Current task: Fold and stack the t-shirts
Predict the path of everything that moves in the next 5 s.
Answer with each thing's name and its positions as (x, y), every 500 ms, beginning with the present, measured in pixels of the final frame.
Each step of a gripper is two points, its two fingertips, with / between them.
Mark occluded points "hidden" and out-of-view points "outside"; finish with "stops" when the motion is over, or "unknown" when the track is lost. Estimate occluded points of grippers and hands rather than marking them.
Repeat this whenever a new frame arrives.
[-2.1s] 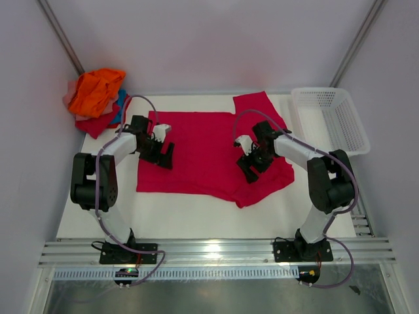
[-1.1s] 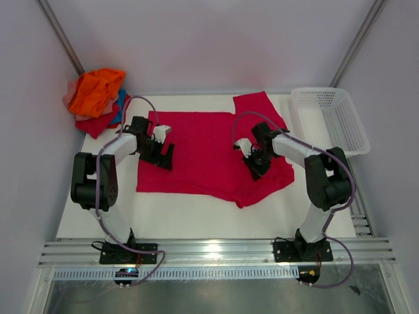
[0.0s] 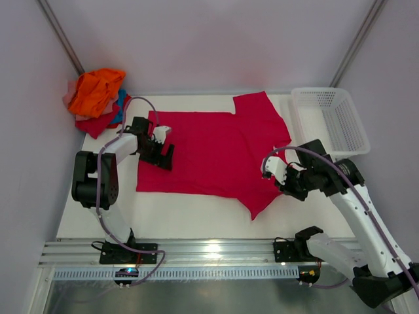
robot's left gripper: (155, 164)/(171, 169) (155, 164)/(171, 169) (155, 163)/(171, 169) (155, 163)/(171, 169) (151, 162)/(168, 169) (145, 163)/(162, 172) (149, 160)/(165, 168) (150, 161)/(164, 172) (150, 162)/(164, 172) (152, 157)/(168, 164) (153, 164)/(168, 172)
robot's right gripper: (284, 193)/(284, 193) (287, 204)/(293, 179) (277, 188)/(285, 165) (250, 165)/(262, 149) (241, 150)/(254, 137) (238, 142)/(253, 131) (237, 140)/(252, 128) (236, 135)/(251, 124) (235, 133)/(251, 122) (244, 132)/(261, 121) (255, 145)/(271, 134)

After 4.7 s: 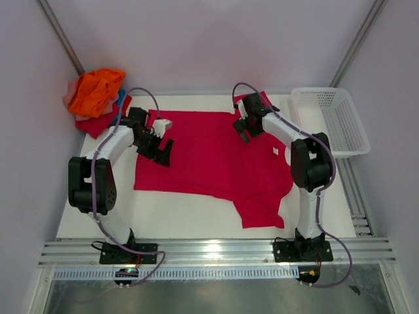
robot's left gripper: (154, 158)/(169, 166) (149, 168)/(165, 176) (145, 167)/(162, 175) (144, 169)/(160, 178) (139, 177)/(155, 186) (145, 170)/(161, 179) (153, 159)/(169, 166) (153, 159)/(169, 166) (152, 160)/(168, 167) (152, 163)/(167, 171) (164, 174)/(175, 186)
robot's right gripper: (249, 140)/(265, 129) (265, 145)/(282, 135) (273, 146)/(290, 136) (271, 140)/(288, 130) (269, 128)/(288, 117) (257, 167)/(272, 155) (257, 185)/(271, 171) (264, 193)/(276, 177) (262, 187)/(274, 170) (244, 161)/(258, 147) (243, 168)/(257, 154)

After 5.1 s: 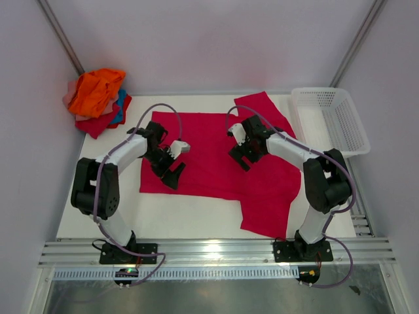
robot's left gripper: (166, 177)/(176, 189) (164, 179)/(176, 190) (163, 179)/(175, 191) (159, 182)/(171, 194) (141, 180)/(159, 189) (136, 171)/(151, 171) (129, 171)/(137, 169) (129, 178)/(137, 177) (131, 182)/(139, 182) (142, 180)/(149, 182) (141, 183)/(148, 185)

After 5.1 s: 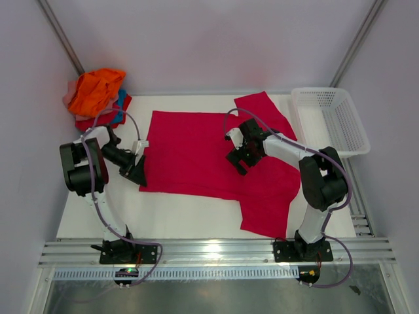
robot's left gripper: (140, 183)/(147, 186) (138, 186)/(145, 188) (141, 187)/(147, 189) (138, 189)/(140, 190) (135, 184)/(140, 188) (140, 183)/(143, 186) (146, 186)/(147, 187) (142, 189)/(142, 189) (140, 199)/(141, 199) (138, 203)/(142, 211) (136, 168)/(142, 182)

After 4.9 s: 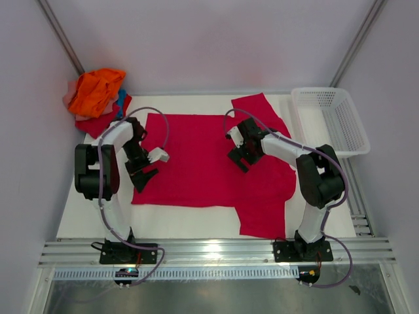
robot's left gripper: (135, 180)/(141, 193) (143, 149)/(152, 162) (151, 122)/(168, 125) (155, 112)/(172, 112) (146, 113)/(163, 112) (137, 114)/(155, 112) (140, 119)/(157, 117) (143, 116)/(160, 115) (148, 114)/(163, 113) (158, 119)/(160, 119) (159, 121)/(160, 121)
robot's right gripper: (244, 170)/(257, 156) (247, 161)/(262, 147) (259, 114)/(279, 105) (259, 108)/(276, 100) (268, 102)/(286, 96) (261, 108)/(278, 101) (261, 109)/(278, 101) stops

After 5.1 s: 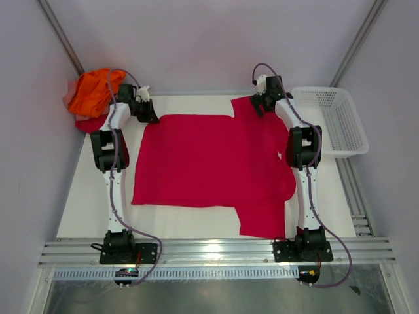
crimson t-shirt: (217, 165) (217, 165) (217, 165) (217, 166) (217, 166) (217, 166) (217, 166) (217, 166) (217, 168) (217, 170) (217, 173)
robot's left gripper: (160, 122)/(160, 122) (160, 124)/(160, 124) (161, 125)/(161, 125) (161, 125)/(161, 125) (162, 126)/(162, 126) (162, 127)/(162, 127) (163, 128)/(163, 128) (163, 130)/(163, 130) (161, 128)/(161, 128) (159, 133)/(159, 133) (159, 134)/(159, 134)
robot's right gripper: (260, 112)/(276, 102) (258, 113)/(271, 105) (263, 111)/(277, 106) (260, 114)/(274, 112) (264, 114)/(276, 112) (264, 116)/(276, 114) (265, 116)/(267, 116) (268, 115)/(268, 115) (270, 114)/(270, 114) (268, 123)/(268, 123) (262, 138)/(277, 132)

